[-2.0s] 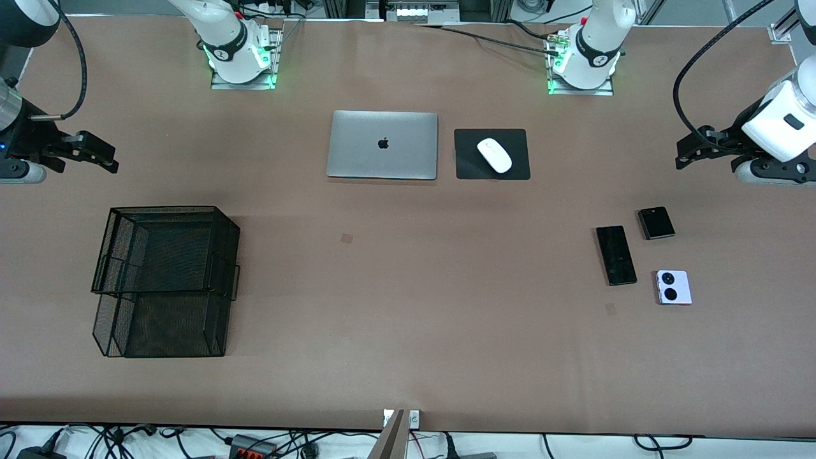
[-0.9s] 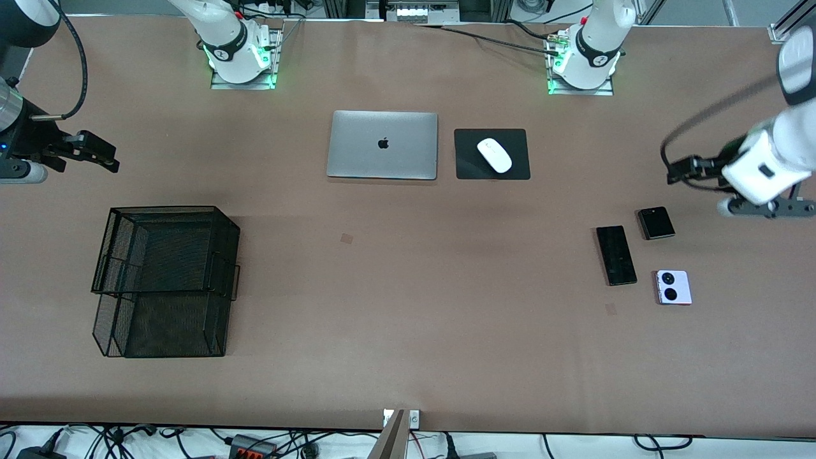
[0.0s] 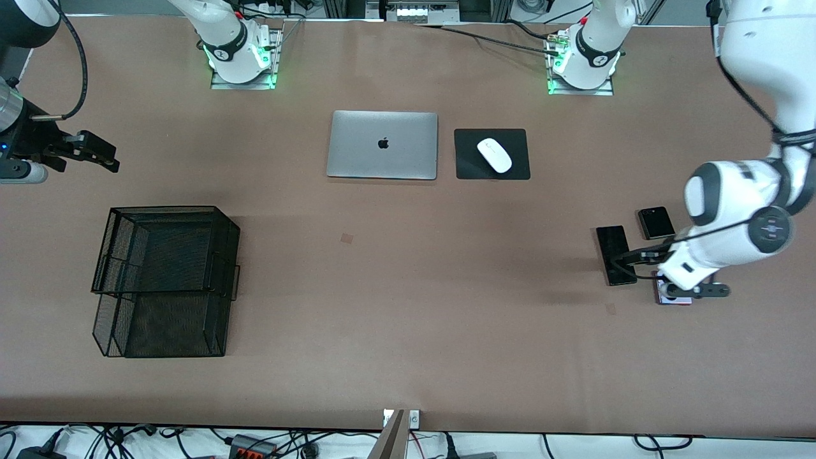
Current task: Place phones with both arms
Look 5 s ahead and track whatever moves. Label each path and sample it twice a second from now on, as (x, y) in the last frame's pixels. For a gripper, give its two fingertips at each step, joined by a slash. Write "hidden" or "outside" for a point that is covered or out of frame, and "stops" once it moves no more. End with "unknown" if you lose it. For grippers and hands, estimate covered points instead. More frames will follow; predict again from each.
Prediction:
long black smartphone: (616, 255) (616, 255) (614, 255) (579, 249) (545, 244) (451, 242) (398, 236) stops
robot's left gripper: (628, 262)/(664, 262) (605, 261)/(639, 262) (600, 261)/(632, 262) (602, 263)/(629, 263) (553, 252)/(581, 255) (439, 248)/(467, 254) (383, 237)/(409, 242) (384, 240)/(416, 245) (497, 264)/(534, 260) (616, 277)/(652, 274) (661, 289)/(696, 291)
robot's right gripper: (66, 168)/(115, 168) (66, 168)/(115, 168) (66, 168)/(115, 169) (67, 168)/(115, 169) (67, 168)/(115, 169) (70, 173)/(117, 174) (72, 179)/(119, 179) (88, 188)/(134, 188) (178, 214)/(220, 205) (296, 230)/(331, 213) (355, 243)/(388, 232)

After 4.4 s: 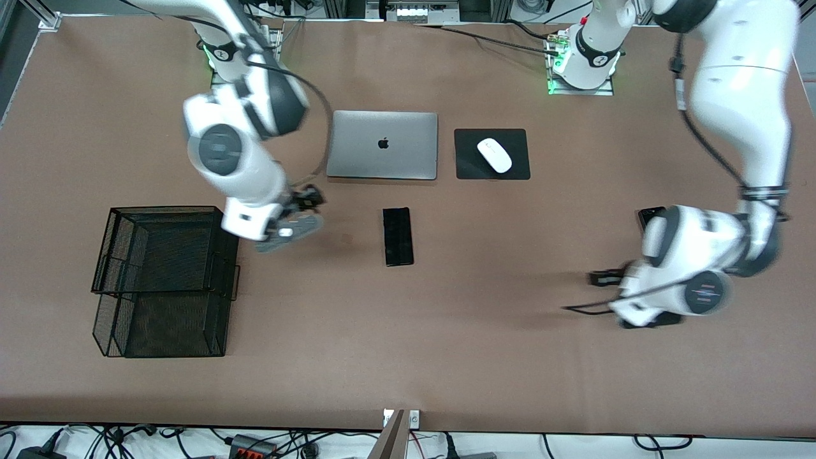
long black smartphone: (398, 236) (398, 236) (398, 236) (398, 236) (398, 236) (400, 237) (378, 244) (314, 251) (243, 248) (186, 246) (186, 250)
lilac folded flip phone: hidden hidden hidden (673, 287) (673, 287) (671, 288) (657, 280) (596, 265) (496, 255) (415, 247) (411, 245)
robot's left gripper: (593, 275)/(630, 270) (664, 288)/(700, 290) (656, 291)/(691, 294) (654, 288)/(688, 291) (656, 287)/(685, 290) (653, 288)/(683, 291) (651, 288)/(680, 291) (580, 258)/(608, 268) (452, 248)/(481, 253) (396, 242)/(422, 248) (398, 245)/(428, 251)
robot's right gripper: (275, 228)/(312, 211) (348, 240)/(382, 228) (373, 242)/(406, 233) (382, 239)/(414, 232) (383, 239)/(415, 232) (386, 240)/(415, 234) (379, 243)/(405, 238) (269, 249)/(302, 252) (167, 242)/(200, 246) (171, 238)/(202, 242) (168, 250)/(199, 253)

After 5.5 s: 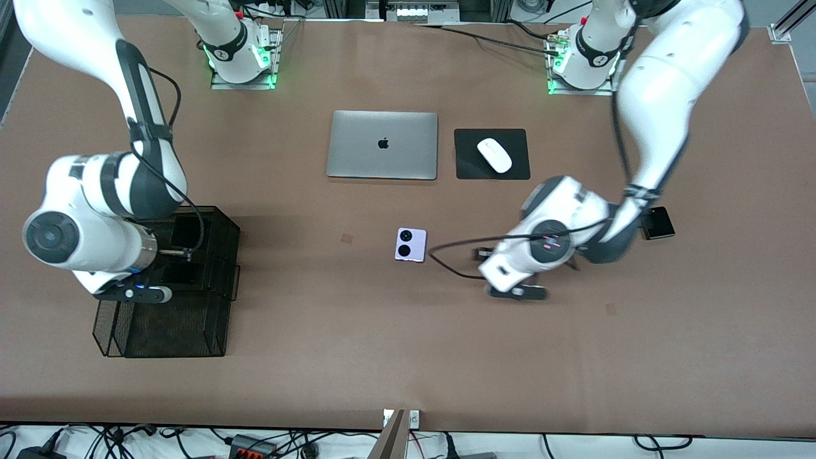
lilac folded flip phone: (411, 245) (411, 245) (411, 245) (411, 245) (411, 245) (410, 245) hidden (256, 263) (191, 251) (141, 244) (141, 248)
black folded flip phone: (657, 222) hidden (657, 222) (657, 222) (657, 222) (657, 222) (659, 222) (649, 228) (569, 229) (466, 228) (412, 219)
robot's left gripper: (481, 257)/(516, 259) (584, 252)/(621, 249) (642, 232)/(677, 226) (647, 227)/(679, 221) (641, 226)/(673, 221) (639, 227)/(670, 223) (643, 225)/(670, 225) (644, 228)/(672, 230) (555, 233)/(583, 239) (449, 235)/(476, 239) (395, 216)/(420, 222)
robot's right gripper: (160, 255)/(199, 258) (217, 255)/(258, 250) (321, 245)/(357, 240) (374, 240)/(407, 244) (396, 241)/(427, 246) (395, 244)/(425, 248) (383, 244)/(412, 245) (290, 259)/(325, 259) (161, 249)/(198, 248) (116, 239)/(152, 240) (128, 249)/(162, 250)

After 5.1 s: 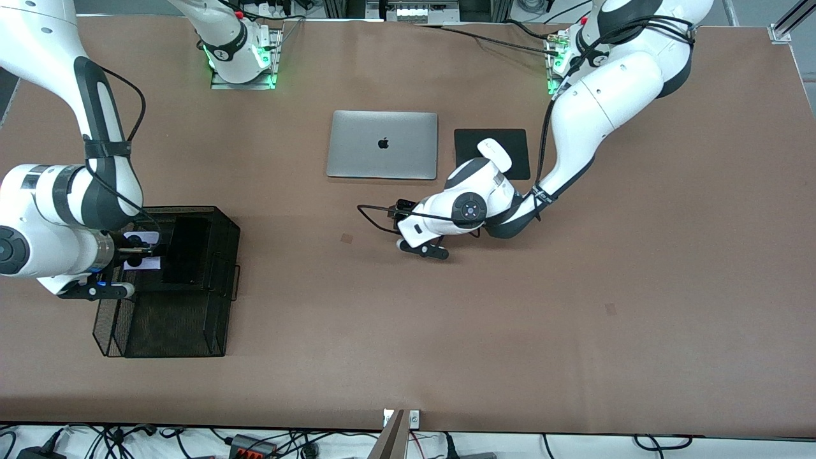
black folded flip phone: (405, 215) (405, 218) (405, 218) (405, 218) (405, 218) (405, 218) (405, 218) (405, 218) (399, 223) (371, 245) hidden
robot's left gripper: (393, 215)/(417, 221) (410, 223)/(441, 229) (512, 228)/(550, 236) (586, 217)/(631, 228) (657, 200)/(707, 211) (691, 188)/(744, 195) (686, 181)/(739, 189) stops
robot's right gripper: (127, 249)/(161, 250) (113, 252)/(154, 253) (188, 257)/(228, 250) (295, 259)/(332, 252) (358, 229)/(393, 230) (386, 223)/(419, 226) (389, 221)/(421, 225) (388, 222)/(419, 227) (391, 225)/(417, 229) (335, 260)/(365, 267) (219, 302)/(251, 308)

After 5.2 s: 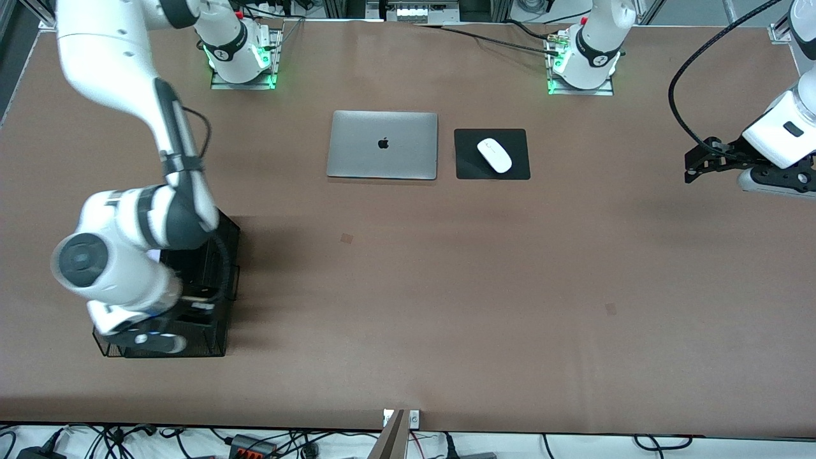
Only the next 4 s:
robot's right gripper: (181, 310)/(214, 316) (135, 324)/(168, 325) (144, 320)/(175, 320) (131, 321)/(170, 322) (96, 288)/(143, 287) (82, 239)/(129, 238) (63, 215)/(113, 214) (61, 211)/(110, 211) (73, 187)/(120, 187)

